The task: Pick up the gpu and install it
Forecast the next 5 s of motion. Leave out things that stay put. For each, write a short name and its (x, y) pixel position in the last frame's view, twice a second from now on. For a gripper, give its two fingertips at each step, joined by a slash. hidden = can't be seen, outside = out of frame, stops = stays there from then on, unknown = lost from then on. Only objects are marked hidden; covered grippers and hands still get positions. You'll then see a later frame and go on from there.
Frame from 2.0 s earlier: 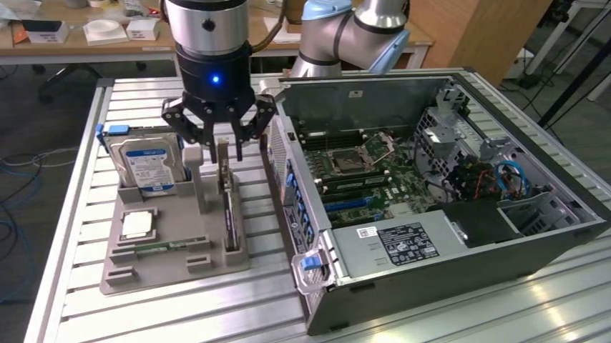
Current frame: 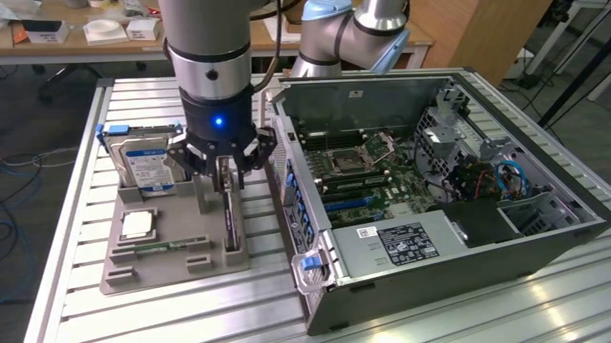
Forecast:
gripper: (241, 187)/(219, 189) (241, 191)/(219, 193) (241, 195)/(220, 198) (240, 199)/(219, 202) (238, 203)/(217, 205) (237, 205)/(217, 208) (237, 207)/(217, 210) (238, 209)/(218, 211) (238, 209)/(219, 212) (238, 209)/(219, 212) (234, 210)/(224, 211)

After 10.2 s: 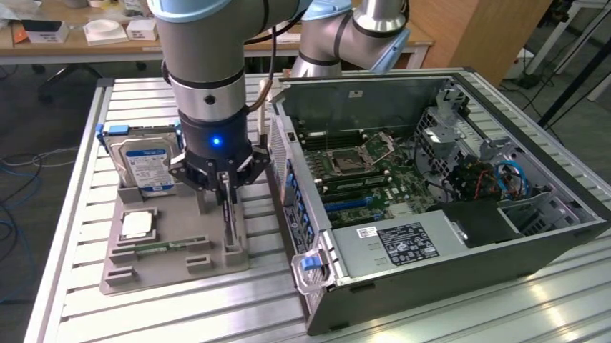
slim graphics card: (227, 201) (227, 199) (227, 197) (226, 194) (226, 192) (226, 188) (225, 185) (225, 182) (225, 180) (225, 177) (225, 174)
gripper: (233, 201)/(222, 202) (233, 200)/(222, 201) (233, 197)/(222, 199) (232, 195)/(222, 197) (232, 193)/(221, 194) (232, 190)/(221, 192) (232, 186)/(220, 187) (231, 184)/(220, 185) (231, 181)/(220, 183) (231, 179)/(219, 180) (231, 176)/(219, 177)

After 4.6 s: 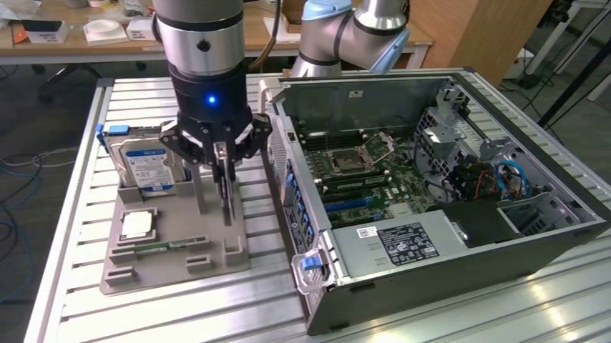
slim graphics card: (225, 176) (225, 174) (224, 171) (224, 168) (224, 165) (224, 161) (223, 157) (223, 154) stops
gripper: (231, 178)/(219, 179) (231, 175)/(219, 177) (230, 173)/(219, 174) (230, 170)/(218, 172) (230, 168)/(218, 169) (230, 164)/(217, 165) (229, 161)/(217, 162) (229, 158)/(217, 160) stops

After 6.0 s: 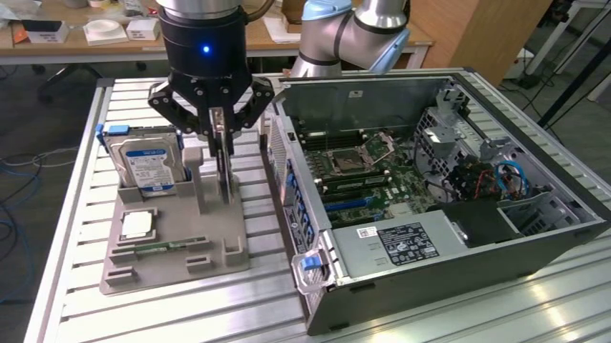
slim graphics card: (222, 149) (221, 142) (220, 135) (220, 129) (219, 124) (219, 118) stops
gripper: (229, 152)/(216, 154) (228, 147)/(215, 148) (227, 141)/(214, 142) (227, 135)/(213, 136) (226, 128)/(212, 129) (225, 121)/(211, 122) stops

